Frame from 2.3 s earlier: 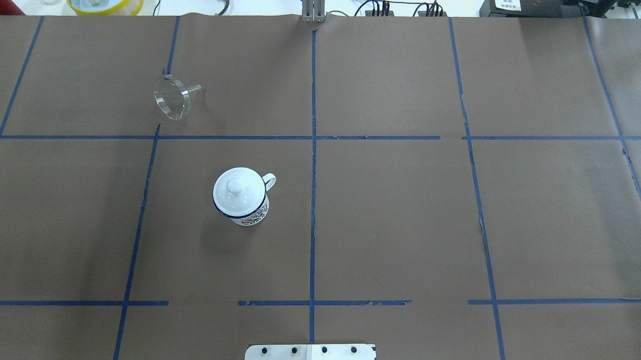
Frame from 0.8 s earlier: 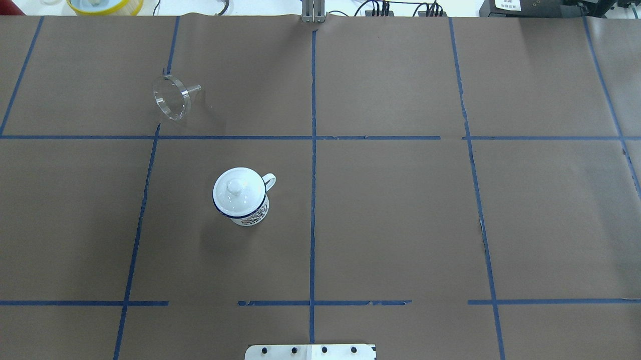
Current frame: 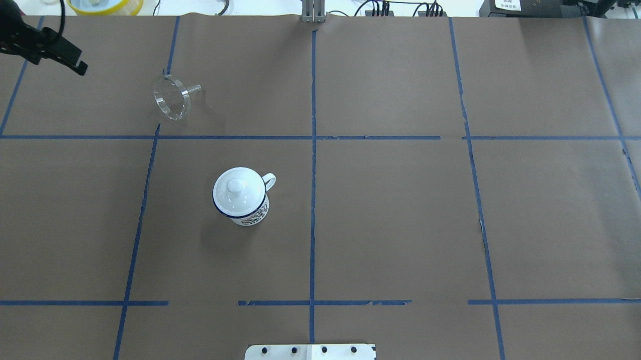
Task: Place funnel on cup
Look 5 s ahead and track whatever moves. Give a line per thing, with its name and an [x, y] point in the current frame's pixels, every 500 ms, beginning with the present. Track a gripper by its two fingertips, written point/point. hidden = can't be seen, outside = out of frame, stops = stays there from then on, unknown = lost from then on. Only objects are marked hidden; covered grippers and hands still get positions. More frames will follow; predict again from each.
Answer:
white round lid with knob: [239, 191] [239, 191] [239, 191] [239, 191] [239, 191] [239, 191] [239, 191] [240, 191] [240, 191] [240, 191] [217, 183]
robot's left gripper: [41, 61]/[83, 71] [114, 96]/[157, 103] [163, 142]/[206, 145] [194, 168]/[237, 170] [210, 178]/[247, 179] [217, 185]/[249, 186] [220, 188]/[250, 189] [225, 188]/[249, 188] [228, 188]/[247, 189] [229, 187]/[245, 188] [218, 174]/[235, 174]

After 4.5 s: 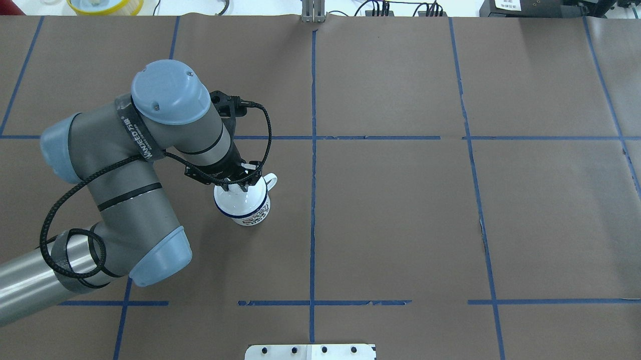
white round lid with knob: [240, 191] [216, 183] [191, 175] [167, 167] [166, 176] [167, 187] [169, 194] stops
robot's left gripper: [229, 187]/[245, 188] [217, 173]/[234, 173] [170, 152]/[187, 153] [151, 162]/[166, 164] [162, 182]/[177, 184] [160, 189]/[175, 192] [155, 191]/[174, 194] [148, 179]/[186, 184] [156, 146]/[196, 144] [162, 127]/[197, 113] [141, 99]/[170, 78]

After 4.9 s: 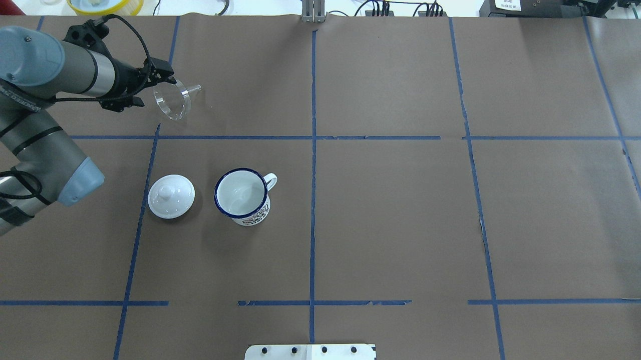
clear glass funnel: [175, 97] [175, 97] [175, 97] [175, 97] [175, 97] [175, 97] [174, 89] [171, 77] [172, 79] [173, 82] [182, 103]
robot's left gripper: [143, 102]/[173, 81] [137, 94]/[164, 72] [150, 89]/[175, 67] [163, 82]/[188, 59] [168, 90]/[192, 69] [175, 91]/[193, 75] [183, 80]/[186, 77] [181, 63]/[183, 60] [187, 57]/[190, 54] [187, 57]/[191, 54] [196, 82]/[200, 78]

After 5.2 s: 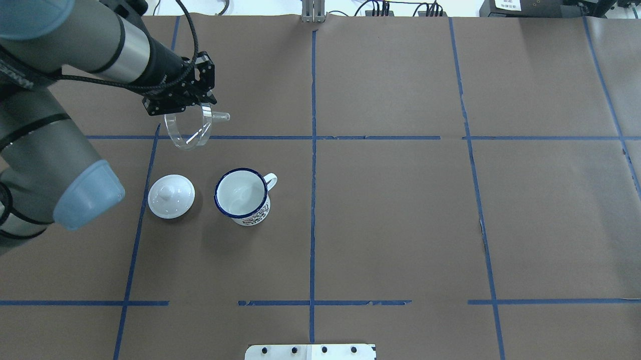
clear glass funnel: [191, 123] [201, 155] [215, 172] [226, 185] hidden hidden hidden hidden [238, 192] stops
robot's left gripper: [209, 104]/[213, 101] [226, 142]/[231, 140] [231, 159]/[237, 159] [245, 182]/[250, 182] [249, 186]/[254, 187] [250, 190]/[254, 191] [253, 197]/[263, 199] [241, 196]/[279, 201] [243, 184]/[289, 189] [212, 120]/[259, 122] [113, 59]/[158, 68]

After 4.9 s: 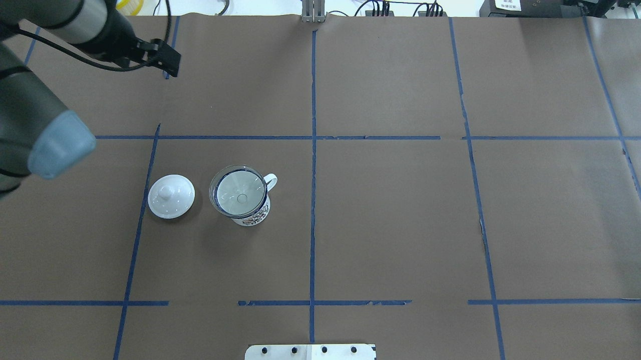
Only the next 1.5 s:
robot's left gripper: [128, 65]/[173, 73] outside/[17, 71] outside outside

